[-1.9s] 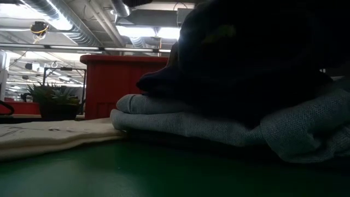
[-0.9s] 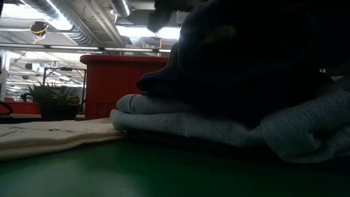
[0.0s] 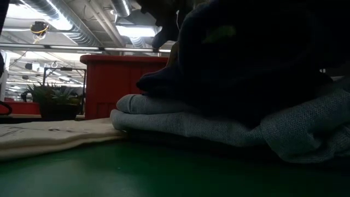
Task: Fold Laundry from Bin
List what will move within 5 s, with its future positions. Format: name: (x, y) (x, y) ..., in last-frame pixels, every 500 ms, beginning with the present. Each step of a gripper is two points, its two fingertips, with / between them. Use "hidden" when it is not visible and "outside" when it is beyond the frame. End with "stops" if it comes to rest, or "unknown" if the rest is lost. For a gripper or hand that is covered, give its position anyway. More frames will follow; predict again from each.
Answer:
stack of folded navy and grey clothes: (249, 88) (249, 88) (249, 88) (249, 88) (249, 88) (250, 88) (257, 88) (258, 88) (258, 88) (259, 89) (261, 89)
robot's left gripper: (203, 44)/(206, 40) (197, 52)/(201, 48) (194, 55)/(197, 52) (189, 59)/(198, 52) (173, 90)/(188, 78) (168, 123)/(184, 115) (172, 138)/(188, 129) (172, 138)/(188, 129) (173, 138)/(190, 128) (175, 136)/(193, 123) (177, 135)/(197, 121)
robot's right gripper: outside/(308, 2) outside/(308, 10) outside/(329, 14) outside/(340, 16) outside/(345, 14) outside outside outside (318, 122)/(333, 141) (280, 121)/(295, 140) (262, 127)/(272, 141)

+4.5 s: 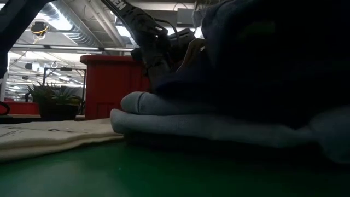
stack of folded navy and grey clothes: (259, 89) (261, 89) (264, 90) (276, 90) (271, 88) (249, 57) (235, 42) (221, 26) (208, 14) (197, 15) (188, 17)
robot's left gripper: (175, 136)/(193, 123) (177, 135)/(197, 121) (178, 135)/(198, 122) (202, 143)/(220, 130) (220, 128)/(225, 122) (212, 102)/(217, 95) (211, 68)/(215, 61) (206, 44)/(210, 36) (200, 16)/(203, 8) (192, 7)/outside (185, 13)/(186, 7)
robot's right gripper: (280, 121)/(295, 140) (262, 127)/(272, 141) (266, 134)/(268, 138) (265, 133)/(267, 136) (258, 120)/(259, 124) (247, 94)/(247, 99) (240, 58)/(240, 64) (233, 33)/(233, 39) (219, 6)/(219, 13) (206, 2)/(207, 8) (199, 11)/(200, 16)

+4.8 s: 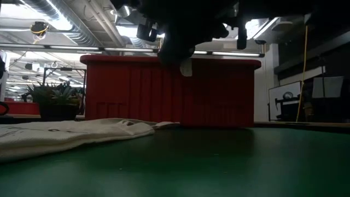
stack of folded navy and grey clothes: (190, 15) (186, 19) (181, 22) (172, 29) hidden hidden hidden hidden hidden hidden hidden
robot's left gripper: (186, 10)/(188, 3) (183, 21)/(185, 16) (176, 34)/(178, 30) (165, 44)/(166, 40) (159, 68)/(161, 65) (160, 90)/(162, 87) (158, 104)/(160, 101) (157, 105)/(161, 100) (155, 106)/(160, 101) (153, 94)/(157, 89) (149, 85)/(153, 80)
robot's right gripper: (201, 8)/(202, 14) (194, 15)/(195, 19) (192, 30)/(193, 33) (177, 42)/(178, 44) (173, 61)/(175, 63) (181, 86)/(183, 87) (188, 101)/(190, 102) (189, 102)/(191, 103) (191, 105)/(197, 107) (197, 100)/(203, 100) (208, 96)/(214, 93)

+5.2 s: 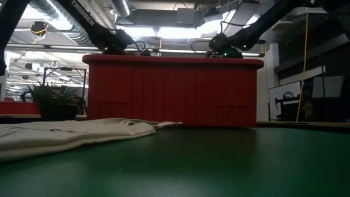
robot's left gripper: (148, 80)/(152, 76) (163, 67)/(167, 62) (160, 93)/(165, 92) (157, 95)/(162, 94) (161, 74)/(164, 73) (160, 101)/(162, 100) (162, 80)/(164, 78) (143, 23)/(144, 22) outside (113, 16)/(113, 16) (106, 51)/(106, 50)
robot's right gripper: (210, 90)/(216, 87) (192, 68)/(197, 67) (187, 91)/(192, 89) (187, 93)/(192, 91) (186, 71)/(192, 69) (186, 97)/(191, 94) (180, 74)/(186, 73) (189, 6)/(191, 9) outside outside (241, 32)/(240, 33)

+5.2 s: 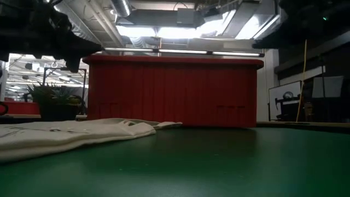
robot's left gripper: (102, 48)/(102, 48) (99, 65)/(99, 65) (99, 65)/(99, 65) (97, 55)/(97, 54) (94, 41)/(94, 40) stops
robot's right gripper: (253, 41)/(252, 42) (284, 62)/(282, 62) (288, 73)/(287, 72) (277, 71)/(275, 71) (279, 76)/(277, 74) (279, 75)/(277, 74) (280, 62)/(278, 61) (282, 46)/(281, 45) stops

